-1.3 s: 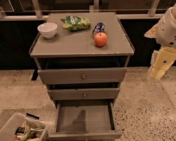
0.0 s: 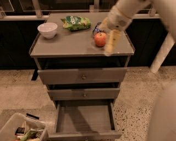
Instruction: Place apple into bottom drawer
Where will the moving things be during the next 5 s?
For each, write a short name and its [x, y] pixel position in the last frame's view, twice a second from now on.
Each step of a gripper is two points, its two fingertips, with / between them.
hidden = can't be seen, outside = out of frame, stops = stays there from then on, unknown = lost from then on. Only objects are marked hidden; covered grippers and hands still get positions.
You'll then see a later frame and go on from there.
robot gripper: [108, 55]/[99, 28] [100, 51]/[92, 23] [99, 51]/[92, 26] [100, 52]/[94, 30] [100, 51]/[95, 29] [99, 49]/[96, 28] [98, 47]/[96, 29] [96, 45]/[95, 32] [95, 44]/[94, 34] [95, 43]/[94, 36] [95, 42]/[94, 36]

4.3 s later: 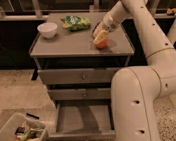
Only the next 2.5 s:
red apple: [101, 42] [101, 42] [101, 41] [105, 40] [122, 31] [117, 25]
robot gripper: [95, 43]/[94, 36] [95, 42]/[94, 36] [94, 41]/[93, 35] [93, 39]/[92, 34] [93, 35]/[91, 33] [92, 37]/[90, 35]

